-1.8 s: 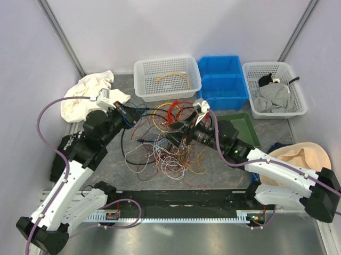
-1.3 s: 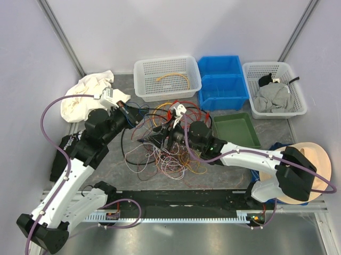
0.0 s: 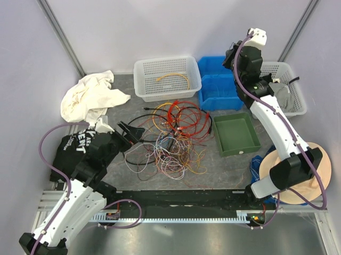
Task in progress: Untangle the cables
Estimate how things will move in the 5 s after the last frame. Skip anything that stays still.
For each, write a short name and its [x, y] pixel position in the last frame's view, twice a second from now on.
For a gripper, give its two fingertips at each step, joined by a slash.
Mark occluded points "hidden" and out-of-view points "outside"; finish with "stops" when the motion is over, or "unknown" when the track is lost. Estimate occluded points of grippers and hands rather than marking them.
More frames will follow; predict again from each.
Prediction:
thin dark blue wire: [226, 65] [222, 85] [223, 89] [225, 70] [223, 72] [219, 87] [220, 88] [222, 90] stops
robot's left gripper: [132, 137]/[143, 129] [134, 140]/[146, 132] [135, 141]/[147, 132] [135, 141]/[147, 133] [135, 142]/[147, 133] [135, 143]/[147, 135] [136, 144]/[148, 135] [137, 144]/[149, 135] [137, 144]/[149, 135] [140, 140]/[153, 132] [156, 141]/[168, 138]
robot's right gripper: [229, 51]/[229, 51] [231, 62]/[231, 62] [231, 64]/[231, 64] [235, 45]/[235, 45] [232, 51]/[232, 51] [225, 80]/[225, 80] [225, 94]/[225, 94] [227, 86]/[227, 86] [217, 78]/[230, 85] [189, 105]/[203, 106] [190, 136]/[203, 133]

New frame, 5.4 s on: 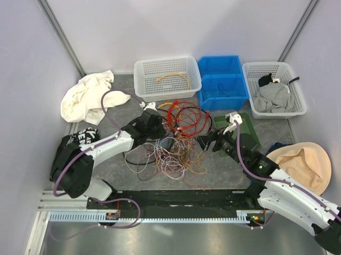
thin light blue wire: [163, 143] [167, 117] [159, 87] [167, 94] [169, 104] [188, 99] [211, 88] [217, 88] [220, 87] [223, 81] [219, 90]
robot's left gripper: [164, 132]/[166, 132] [155, 97]/[155, 97] [158, 79]/[158, 79] [166, 87]/[166, 87] [168, 92]/[168, 92] [153, 94]/[164, 96] [126, 117]/[144, 111] [130, 140]/[144, 131] [132, 143]/[146, 135] stops
robot's right gripper: [195, 136]/[208, 132] [196, 135]/[208, 130] [183, 133]/[190, 125] [161, 139]/[168, 126] [151, 127]/[162, 116] [164, 112]/[164, 112] [213, 62]/[213, 62] [215, 60]/[215, 60] [224, 64]/[224, 64] [224, 45]/[224, 45] [219, 83]/[219, 83]

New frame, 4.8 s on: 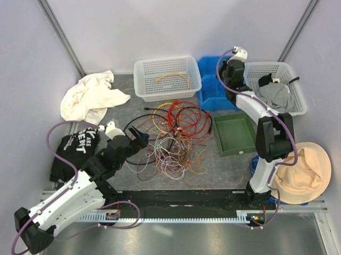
thin yellow wire: [189, 157] [189, 157] [189, 157] [189, 157] [189, 157] [189, 157] [189, 158] [186, 159] [173, 138] [171, 136] [174, 139]
thin yellow wire: [182, 152] [182, 152] [182, 152] [182, 152] [182, 152] [182, 152] [182, 154] [180, 155] [170, 136] [170, 134] [173, 138]
thin white wire: [157, 157] [157, 157] [157, 157] [157, 157] [157, 157] [157, 157] [157, 158] [156, 159] [149, 149] stops
thin brown wire: [166, 161] [166, 161] [166, 161] [166, 161] [166, 161] [166, 161] [166, 161] [166, 161] [167, 156] [170, 155] [171, 155]
robot's left gripper: [133, 143]/[147, 135] [135, 145]/[149, 136] [135, 142]/[150, 134] [136, 137]/[152, 132] [155, 141]/[170, 139] [183, 133]/[198, 132] [177, 144]/[193, 138] [179, 143]/[179, 143] [162, 105]/[162, 105] [161, 95]/[161, 95] [165, 97]/[165, 97]
robot's right gripper: [220, 67]/[220, 67] [212, 83]/[223, 87] [194, 73]/[211, 77] [187, 100]/[202, 102] [191, 132]/[204, 127] [197, 138]/[211, 134] [200, 137]/[214, 134] [203, 137]/[218, 134] [196, 139]/[210, 134] [175, 126]/[184, 117] [161, 121]/[165, 117]

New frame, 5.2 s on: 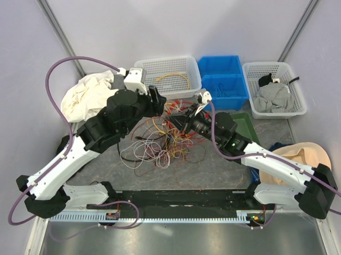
thin yellow wire: [176, 140] [181, 135] [182, 132] [182, 132] [175, 110] [163, 71] [167, 63] [166, 66] [165, 77] [172, 78] [193, 67]
thin yellow wire: [174, 139] [178, 139] [180, 137] [180, 137] [174, 127] [164, 111] [164, 113] [161, 114] [159, 119] [149, 120] [150, 125]
thin white wire: [150, 148] [156, 149] stops
robot's left gripper: [151, 97]/[166, 98] [118, 120]/[137, 114] [156, 120]/[168, 127] [178, 123]/[186, 132] [175, 97]/[175, 97] [152, 54]/[152, 54] [156, 47]/[156, 47] [158, 52]/[158, 52] [151, 59]/[151, 59] [123, 90]/[128, 89] [128, 100]/[142, 97]
robot's right gripper: [167, 115]/[167, 115] [184, 86]/[184, 86] [183, 81]/[183, 81] [181, 84]/[181, 84] [198, 91]/[209, 85] [190, 116]/[208, 109] [182, 126]/[197, 119] [156, 111]/[169, 104] [160, 105]/[160, 105] [211, 73]/[211, 73] [206, 65]/[206, 65]

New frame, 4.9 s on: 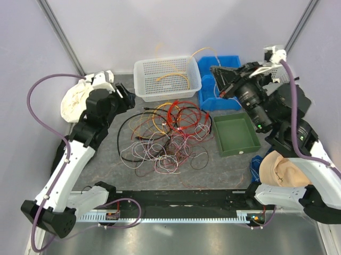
thin yellow wire: [195, 66] [180, 74] [173, 86] [169, 96] [175, 96] [175, 86] [162, 74] [164, 79] [167, 83] stops
thin yellow wire: [145, 126] [184, 116] [174, 120] [145, 122] [145, 126] stops
robot's left gripper: [122, 98]/[135, 94] [151, 107]/[161, 118] [177, 116]/[186, 137] [188, 115]/[196, 130] [183, 105]/[183, 105] [168, 73]/[168, 73] [163, 62]/[163, 62] [157, 64]/[163, 61] [145, 82]/[162, 76] [140, 128]/[158, 123] [131, 127]/[146, 119]
robot's right gripper: [213, 65]/[213, 65] [197, 66]/[197, 66] [180, 81]/[180, 81] [177, 96]/[177, 96] [181, 98]/[194, 95] [196, 109]/[215, 106] [203, 127]/[221, 125] [200, 132]/[218, 130] [201, 134]/[219, 132] [205, 137]/[221, 135] [205, 140]/[222, 138]

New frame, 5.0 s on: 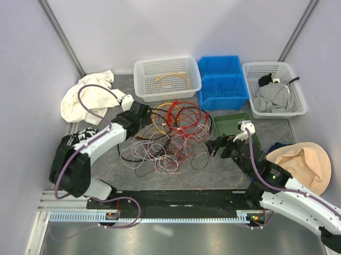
thin yellow wire: [145, 126] [140, 98] [144, 43] [160, 43] [157, 75] [159, 86] stops
thick yellow network cable: [166, 117] [166, 117] [166, 117] [166, 117] [166, 117] [166, 117] [166, 117] [166, 117] [165, 117] [156, 120] [136, 133]
robot's left gripper: [132, 127]/[146, 120] [141, 112]/[141, 112] [134, 38]/[134, 38] [157, 39]/[157, 39] [152, 60]/[159, 58] [148, 88]/[165, 84] [147, 126]/[162, 119] [152, 128]/[158, 123] [153, 126]/[153, 126] [145, 105]/[145, 105] [131, 66]/[131, 66]

